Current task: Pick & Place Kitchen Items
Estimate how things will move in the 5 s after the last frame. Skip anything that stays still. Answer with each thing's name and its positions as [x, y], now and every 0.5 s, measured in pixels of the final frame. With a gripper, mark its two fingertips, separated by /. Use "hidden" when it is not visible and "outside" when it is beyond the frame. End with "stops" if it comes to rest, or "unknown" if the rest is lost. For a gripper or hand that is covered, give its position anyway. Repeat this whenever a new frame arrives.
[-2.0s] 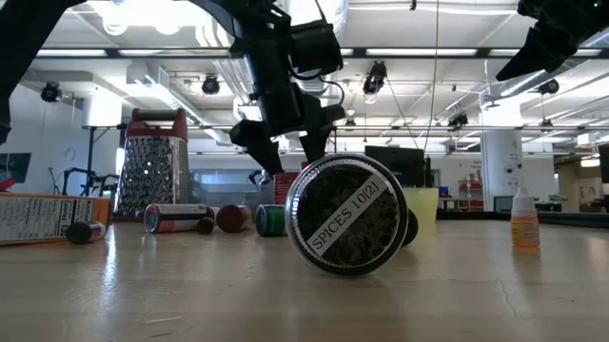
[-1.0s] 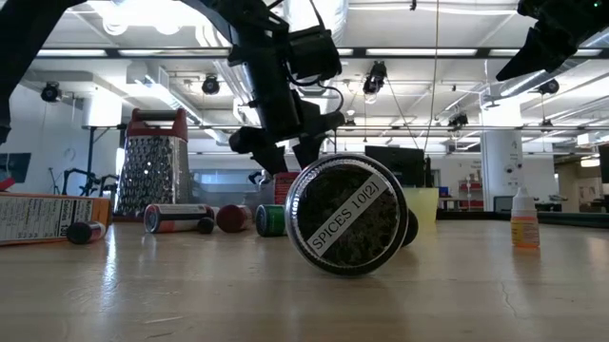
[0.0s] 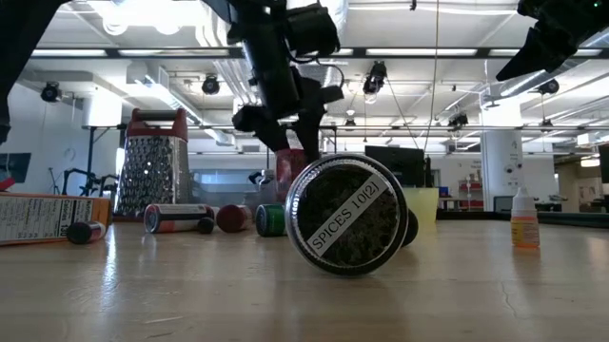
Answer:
red spice tin: [293, 176] [285, 132] [265, 137] [266, 156] [264, 162] [262, 162] [262, 164] [260, 170] [258, 181] [260, 188] [261, 191]
robot's left gripper: [290, 162]/[312, 158] [276, 121]/[296, 118] [255, 127]/[275, 125] [255, 146]/[276, 143] [252, 155]/[274, 153] [250, 154]/[271, 152] [251, 153]/[272, 151] [250, 160]/[269, 158] [248, 172]/[266, 170] [250, 180]/[268, 179] [252, 179]/[269, 179]

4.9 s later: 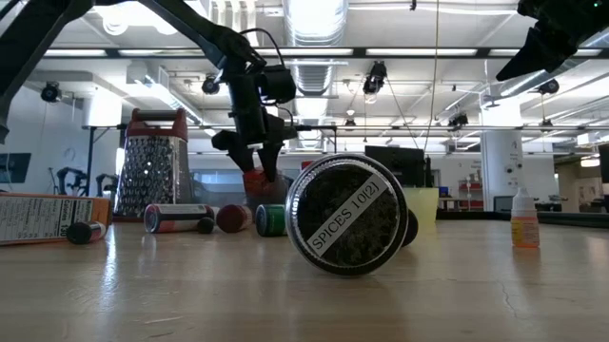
robot's left gripper: [252, 179]/[269, 179] [255, 179]/[273, 178] [257, 153]/[275, 151] [218, 127]/[235, 124] [190, 139]/[210, 134] [186, 157]/[207, 150] [192, 154]/[214, 145] [192, 169]/[214, 167] [169, 149]/[195, 144] [123, 122]/[169, 110] [106, 151]/[165, 142]

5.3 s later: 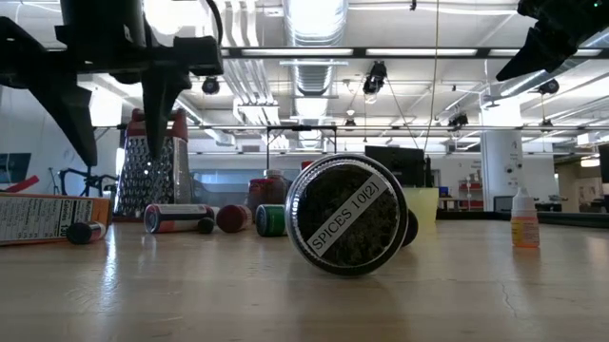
small black-capped bottle: [87, 232] [87, 232] [87, 232] [87, 232] [88, 232] [92, 232] [114, 210] [220, 116] [295, 72] [324, 83] [350, 86]
robot's left gripper: [95, 162]/[156, 158] [55, 183]/[116, 186] [57, 215]/[114, 220] [51, 238]/[109, 242] [67, 241]/[107, 242] [79, 241]/[103, 242] [103, 220]/[121, 219] [233, 117]/[239, 108] [297, 89]/[301, 81] [326, 98]/[329, 91] [346, 96]/[350, 91]
robot's right gripper: [497, 81]/[497, 81] [497, 81]/[497, 81] [497, 81]/[497, 81] [497, 81]/[497, 81] [497, 81]/[497, 81] [497, 81]/[497, 81] [497, 81]/[497, 81] [497, 81]/[497, 81] [488, 72]/[488, 72] [464, 60]/[464, 60] [429, 68]/[429, 70]

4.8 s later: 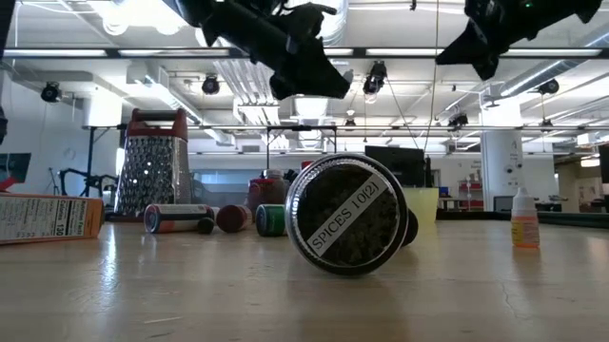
small black-capped bottle: [344, 82] [360, 93] [382, 74] [387, 63] [389, 58] [389, 61] [389, 61] [393, 80] [379, 139] [369, 150] hidden
robot's left gripper: [342, 95]/[346, 89] [356, 105]/[361, 100] [383, 83]/[386, 77] [391, 63]/[394, 56] [391, 63]/[394, 56] [391, 65]/[393, 59] [389, 68]/[393, 61] [340, 100]/[355, 94] [333, 100]/[348, 91] [284, 74]/[294, 59] [260, 63]/[268, 50]
robot's right gripper: [436, 63]/[436, 63] [423, 48]/[419, 60] [416, 43]/[410, 57] [397, 43]/[392, 59] [390, 45]/[387, 56] [387, 53]/[386, 57] [388, 52]/[387, 56] [390, 72]/[390, 76] [375, 131]/[377, 132] [365, 140]/[366, 142] [351, 158]/[352, 159]

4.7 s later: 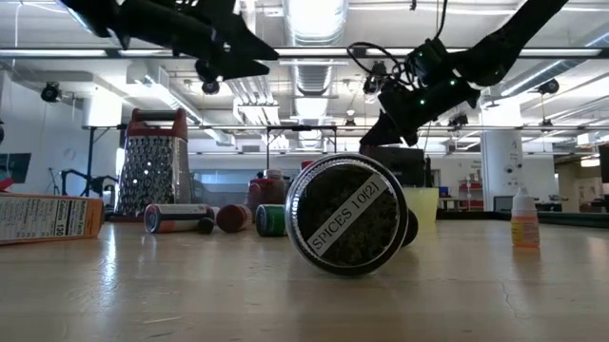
robot's right gripper: [360, 144]/[362, 146] [351, 171]/[353, 172] [352, 183]/[354, 184] [350, 197]/[352, 198] [349, 203]/[352, 204] [349, 204]/[353, 204] [347, 183]/[353, 184] [360, 124]/[363, 125] [394, 78]/[394, 81] [439, 25]/[435, 32] [495, 66]/[489, 76]

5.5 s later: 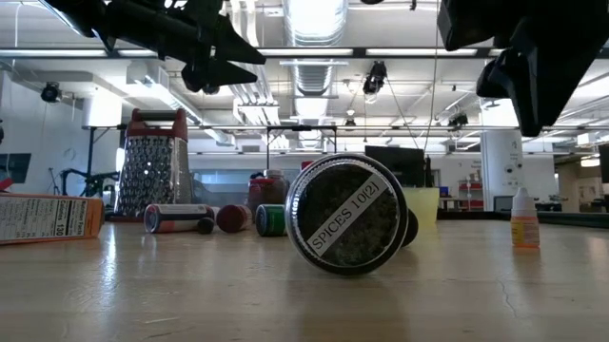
dropper bottle with orange label: [524, 219] [524, 219] [524, 219] [524, 219] [522, 219] [519, 219] [489, 193] [432, 160] [387, 149] [372, 161] hidden
robot's right gripper: [547, 124]/[534, 134] [553, 166]/[534, 173] [524, 189]/[512, 192] [527, 200]/[512, 204] [526, 207]/[516, 209] [524, 208]/[518, 209] [501, 192]/[496, 194] [418, 144]/[417, 146] [385, 145]/[385, 146] [372, 167]/[373, 168] [367, 190]/[367, 190]

